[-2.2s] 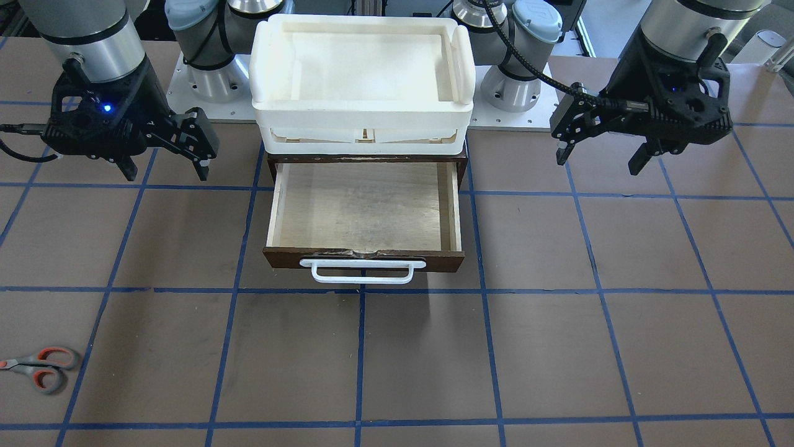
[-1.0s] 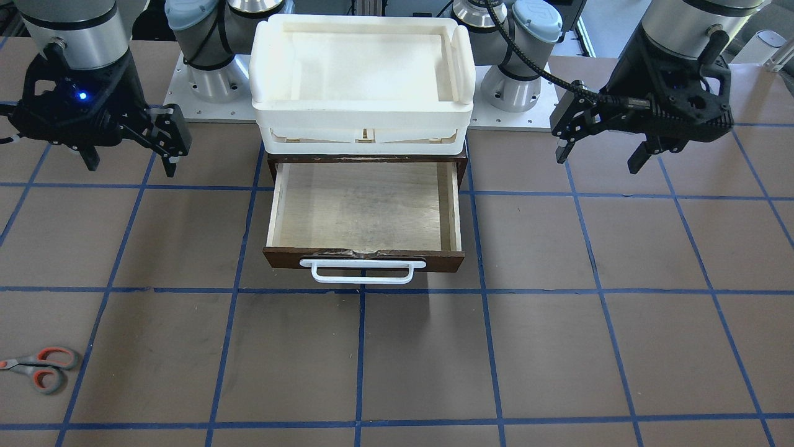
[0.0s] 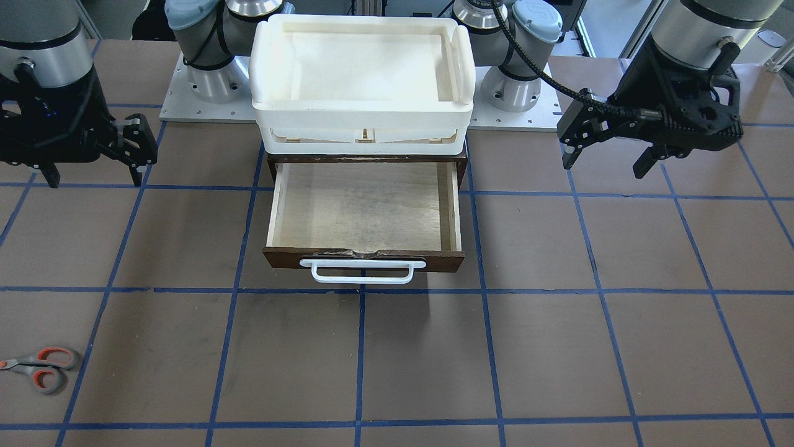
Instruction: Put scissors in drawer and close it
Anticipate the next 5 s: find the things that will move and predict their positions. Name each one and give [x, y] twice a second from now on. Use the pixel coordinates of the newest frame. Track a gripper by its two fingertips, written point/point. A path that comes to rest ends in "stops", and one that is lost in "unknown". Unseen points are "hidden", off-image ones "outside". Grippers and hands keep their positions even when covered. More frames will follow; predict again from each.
robot's right gripper: [158, 191]/[90, 195] [120, 202]/[59, 225] [121, 231]/[72, 263] [117, 264]/[80, 305] [81, 283]/[51, 327] [69, 303]/[46, 348] [72, 315]/[51, 360] [77, 325]/[58, 369] [82, 329]/[66, 367] [75, 340]/[69, 358] [77, 342]/[71, 360]

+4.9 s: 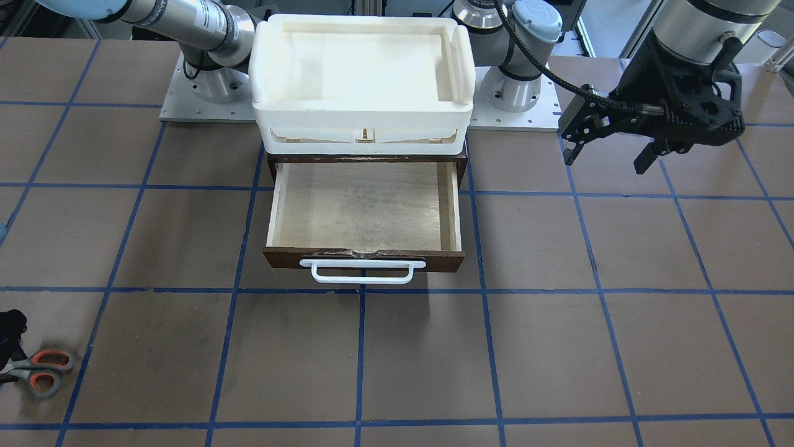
orange and grey scissors: [21, 369] [26, 352] [63, 327] [160, 287] [257, 248] [300, 232] [337, 219] [354, 210] [361, 210] [365, 214] [365, 223]
robot's left gripper: [638, 163]/[571, 158] [639, 163]/[572, 158] [639, 162]/[572, 157] [637, 156]/[571, 150] [632, 154]/[567, 154] [625, 155]/[560, 156] [616, 152]/[551, 152] stops
robot's right gripper: [77, 342]/[71, 360] [76, 332]/[69, 351] [99, 302]/[93, 323] [175, 272]/[173, 293] [270, 235]/[270, 255] [325, 213]/[325, 233] [348, 201]/[349, 220] [360, 192]/[361, 210] [368, 192]/[370, 210] stops

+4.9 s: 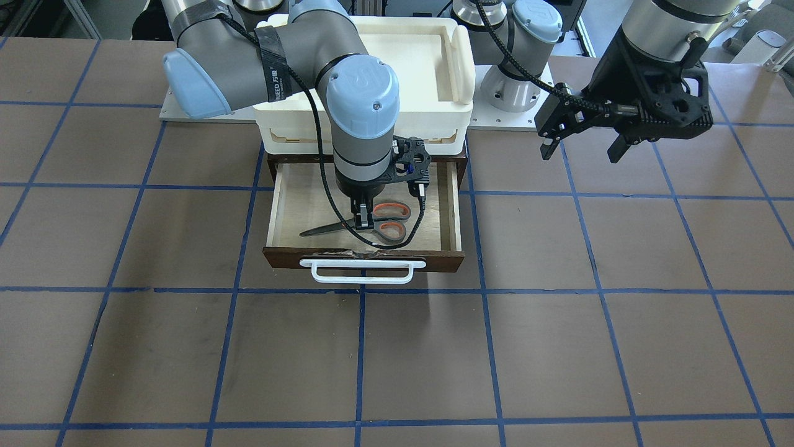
robot's left gripper: [613, 151]/[549, 152] [613, 152]/[549, 152] [596, 173]/[532, 175] [560, 213]/[496, 212] [547, 254]/[483, 251] [521, 282]/[459, 277] [470, 300]/[414, 292] [455, 296]/[404, 288] [439, 297]/[389, 288] [433, 296]/[384, 288] [432, 291]/[384, 282]
robot's right gripper: [370, 191]/[372, 213] [368, 184]/[357, 229] [320, 213]/[269, 240] [267, 234]/[207, 245] [219, 242]/[157, 247] [212, 221]/[148, 225] [209, 220]/[145, 224] [207, 221]/[142, 224] [196, 221]/[131, 223] [189, 220]/[124, 221] [187, 221]/[122, 222]

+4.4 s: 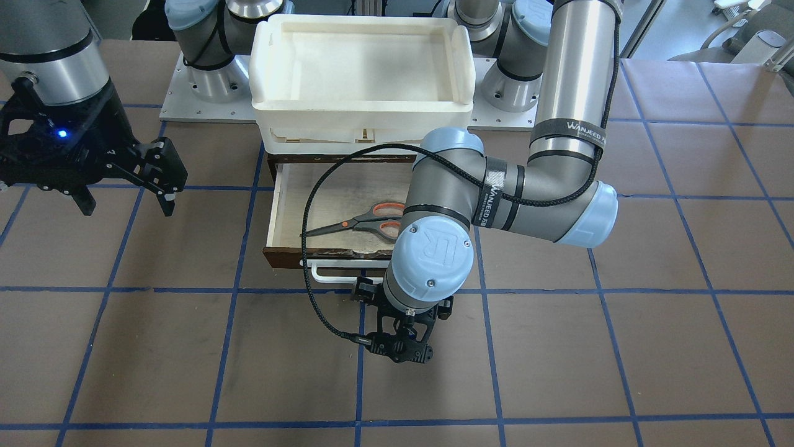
orange and grey scissors: [365, 223] [364, 219] [364, 214] [364, 210] [364, 199] [365, 187] [365, 180] hidden hidden hidden hidden
wooden drawer with white handle: [363, 220] [364, 215] [364, 211] [365, 206] [366, 195] [368, 185] [368, 176] [368, 171] [367, 166] stops
robot's left gripper: [433, 296]/[385, 288] [432, 293]/[384, 284] [432, 281]/[385, 272] [431, 271]/[384, 261] [434, 256]/[387, 246] [437, 242]/[390, 233] [441, 226]/[394, 217] [444, 208]/[397, 198] [446, 195]/[400, 186] [448, 180]/[402, 171] [450, 174]/[404, 166]

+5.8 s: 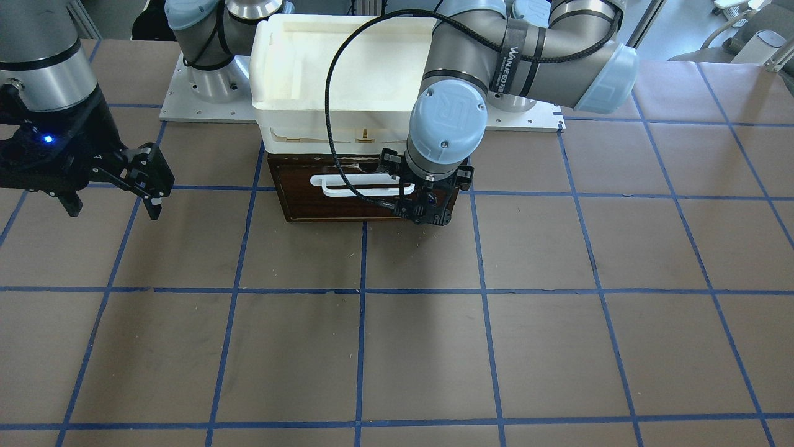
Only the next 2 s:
robot's left gripper: [454, 172]/[407, 163] [484, 174]/[430, 167] [535, 165]/[475, 163] [554, 143]/[493, 142] [567, 137]/[505, 138]

